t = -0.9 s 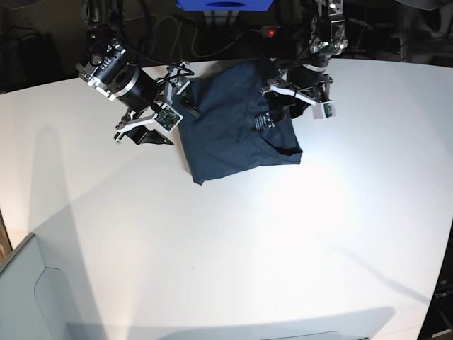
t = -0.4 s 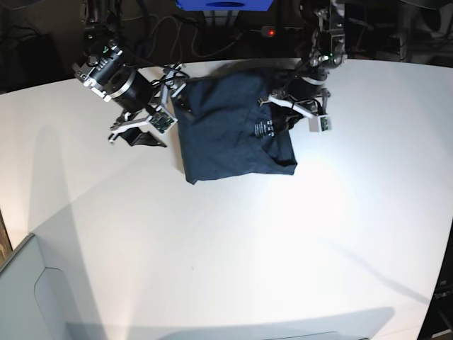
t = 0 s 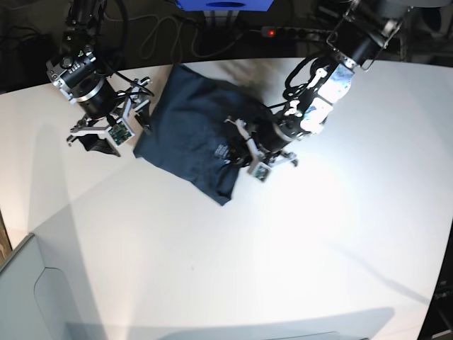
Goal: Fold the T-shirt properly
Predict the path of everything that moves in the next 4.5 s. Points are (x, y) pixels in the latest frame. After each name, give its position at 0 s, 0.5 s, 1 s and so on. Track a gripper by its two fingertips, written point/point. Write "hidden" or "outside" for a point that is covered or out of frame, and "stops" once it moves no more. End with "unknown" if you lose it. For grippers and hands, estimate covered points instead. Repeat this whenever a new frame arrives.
dark navy T-shirt: (201, 132) (175, 135) (172, 140) (172, 140) (172, 140) (173, 136) stops
robot's left gripper: (247, 169)/(244, 167) (190, 199)/(189, 195) (170, 205)/(167, 192) (194, 273)/(183, 258) (367, 215)/(350, 214) (394, 180)/(379, 183) (403, 139)/(388, 143) (382, 46)/(380, 47) (316, 6)/(316, 6) (317, 20)/(317, 20)
robot's right gripper: (140, 142)/(114, 159) (104, 141)/(76, 152) (102, 135)/(74, 144) (105, 133)/(77, 142) (132, 134)/(131, 134) (149, 111)/(148, 111) (141, 119)/(140, 120) (115, 55)/(115, 55) (132, 19)/(131, 19) (121, 30)/(121, 30)

